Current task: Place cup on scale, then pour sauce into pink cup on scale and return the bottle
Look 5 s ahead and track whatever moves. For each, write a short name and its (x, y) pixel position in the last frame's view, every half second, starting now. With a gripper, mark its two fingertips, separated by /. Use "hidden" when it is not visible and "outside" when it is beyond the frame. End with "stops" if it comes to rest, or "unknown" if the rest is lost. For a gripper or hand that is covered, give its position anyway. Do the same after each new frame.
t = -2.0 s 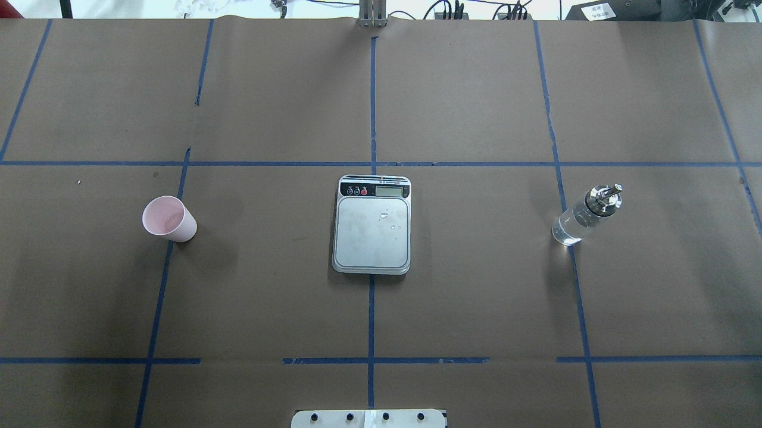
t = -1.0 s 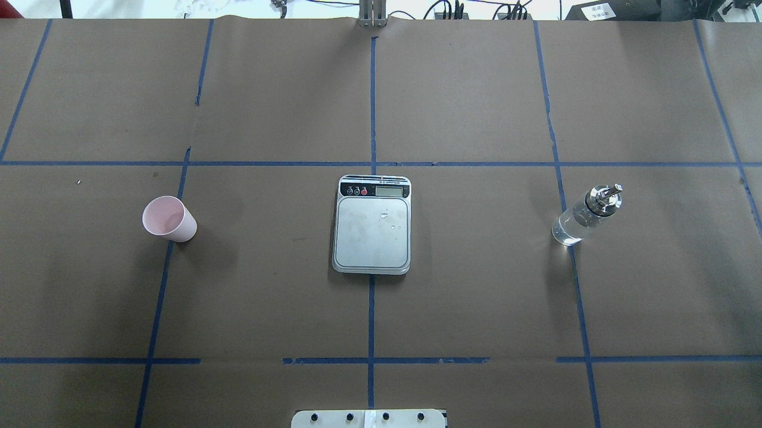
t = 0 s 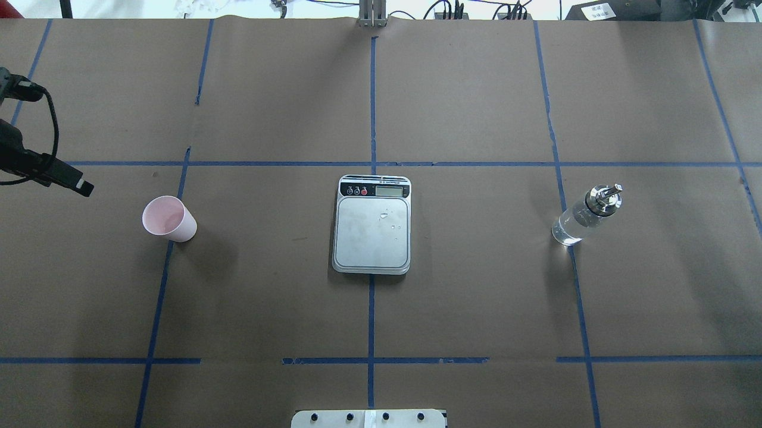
pink cup: (169, 219) (169, 219) (169, 219) (169, 219) (169, 218) (197, 211) (268, 194) (344, 199) (367, 209) stops
robot's left gripper: (49, 181)/(86, 191) (92, 193)/(131, 203) (113, 204)/(154, 211) (120, 206)/(161, 212) (135, 212)/(164, 217) (159, 208)/(160, 209) (246, 194)/(247, 194) (328, 199)/(330, 199) (350, 213)/(351, 213) (348, 214)/(350, 214) (342, 210)/(367, 208)
robot's right gripper: outside outside outside outside outside outside outside (754, 147)/outside (751, 147)/outside (750, 148)/outside (741, 149)/outside

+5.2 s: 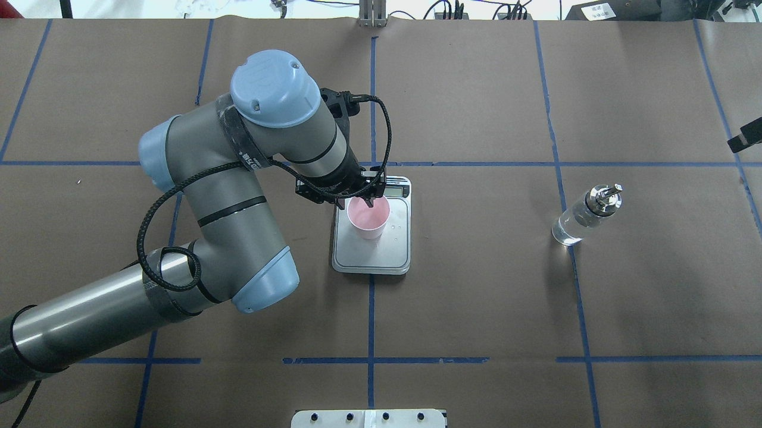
robot's left gripper: (343, 205)/(368, 202) (335, 195)/(361, 192) (330, 190)/(355, 187) (324, 182)/(350, 179) (296, 162)/(321, 158) (233, 134)/(259, 134) (213, 126)/(239, 126) stops
robot's right gripper: (732, 148)/outside (670, 166)/(721, 159) (621, 204)/(671, 201) (581, 232)/(632, 227) (571, 235)/(622, 233) (569, 232)/(619, 232) (561, 232)/(610, 231) (562, 234)/(609, 233) (560, 232)/(607, 232) (562, 230)/(609, 230) (563, 223)/(610, 223)

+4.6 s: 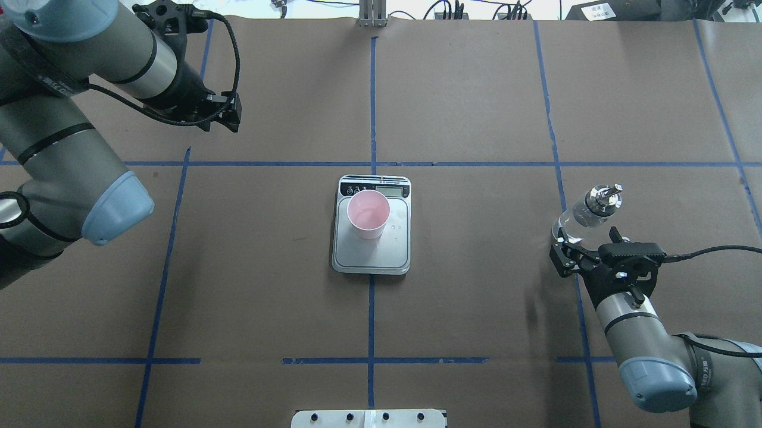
clear glass bottle with metal spout: (586, 215) (586, 215) (586, 215) (583, 209) (580, 203) (574, 196) (553, 188) (509, 185) (469, 183) (461, 190) (464, 189)
robot's left gripper: (209, 126)/(235, 126) (208, 126)/(235, 127) (208, 127)/(235, 127) (208, 126)/(235, 127) (208, 126)/(235, 127) (207, 125)/(234, 126) (178, 112)/(205, 115) (96, 85)/(123, 93) (49, 75)/(77, 84) stops
robot's right gripper: (562, 229)/(610, 229) (562, 221)/(610, 221) (549, 216)/(594, 215) (544, 215)/(588, 212) (553, 209)/(584, 207) (550, 192)/(583, 188) (526, 186)/(559, 181) (482, 194)/(515, 188) (456, 192)/(488, 183) (462, 196)/(488, 180) (470, 192)/(489, 173)

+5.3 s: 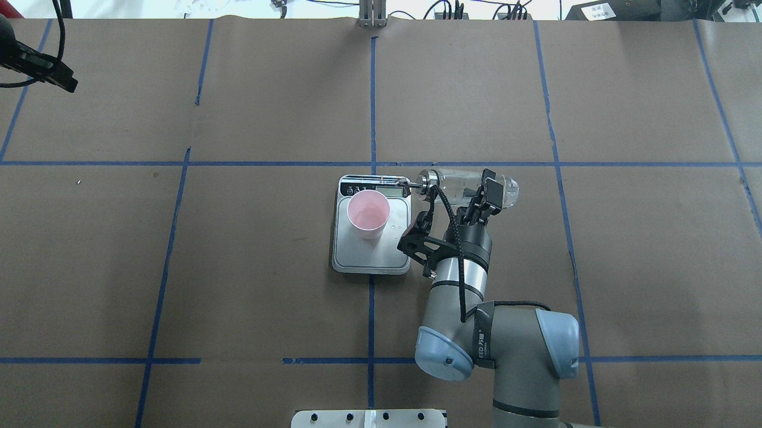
clear glass bottle with metal spout: (466, 188) (465, 187) (463, 184) (461, 179) (459, 175) (457, 172) (461, 170) (470, 168) (489, 168) (524, 168) (558, 177)
robot's right gripper: (471, 192)/(488, 172) (475, 190)/(486, 169) (477, 187)/(484, 165) (478, 181)/(481, 158) (475, 176)/(476, 153) (473, 173)/(475, 149) (471, 172)/(482, 150) (470, 173)/(493, 155) (479, 176)/(513, 162) (514, 173)/(552, 166) (535, 182)/(570, 180)

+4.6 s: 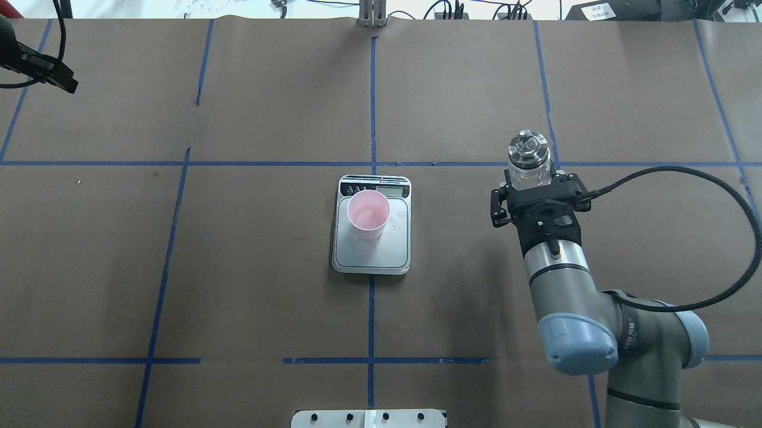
clear glass bottle with metal spout: (530, 168) (566, 180) (573, 189) (574, 195) (572, 198) (573, 203) (574, 207) stops
robot's right gripper: (520, 174)/(557, 169) (539, 184)/(574, 183) (547, 193)/(580, 192) (548, 199)/(580, 199) (545, 202)/(577, 202) (546, 204)/(577, 204) (547, 205)/(578, 205) (543, 207)/(588, 207) (548, 218)/(594, 217) (562, 238)/(608, 235) (595, 246)/(640, 241)

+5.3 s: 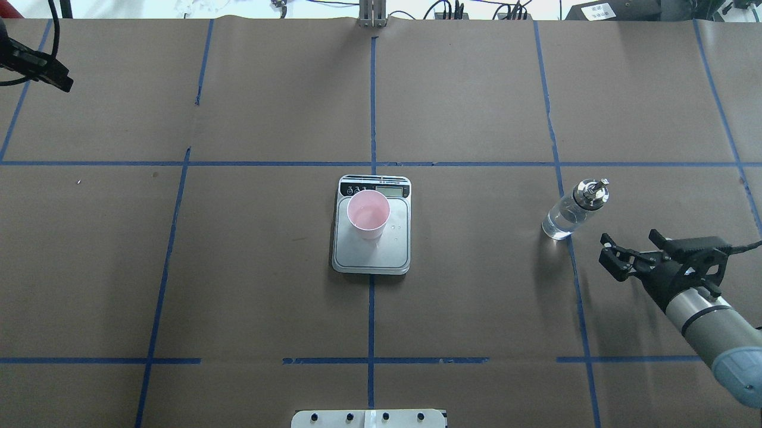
robot's left gripper: (38, 74)/(67, 85) (38, 79)/(66, 89) (14, 83)/(39, 93) outside outside outside outside outside outside stops
robot's right gripper: (604, 237)/(648, 233) (632, 210)/(678, 206) (685, 184)/(731, 180) outside outside outside outside outside outside stops

